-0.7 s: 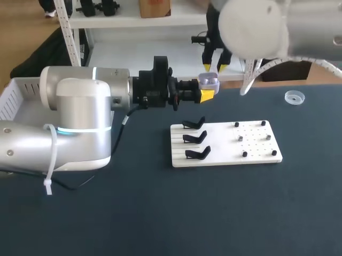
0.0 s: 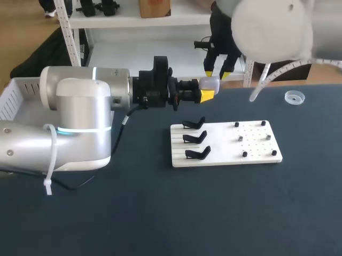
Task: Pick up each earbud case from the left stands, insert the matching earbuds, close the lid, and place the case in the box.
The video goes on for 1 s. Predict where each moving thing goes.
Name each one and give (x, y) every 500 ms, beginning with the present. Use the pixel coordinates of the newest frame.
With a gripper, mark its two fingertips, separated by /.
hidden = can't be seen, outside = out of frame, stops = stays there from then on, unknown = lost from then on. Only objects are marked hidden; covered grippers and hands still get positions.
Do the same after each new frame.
lavender earbud case: (209, 85) (185, 68) (122, 63)
robot's left gripper: (211, 88)/(213, 93) (187, 70)/(189, 75) (124, 65)/(127, 70)
robot's right gripper: (211, 77)/(221, 78) (220, 66)/(246, 74) (233, 89)/(266, 101)

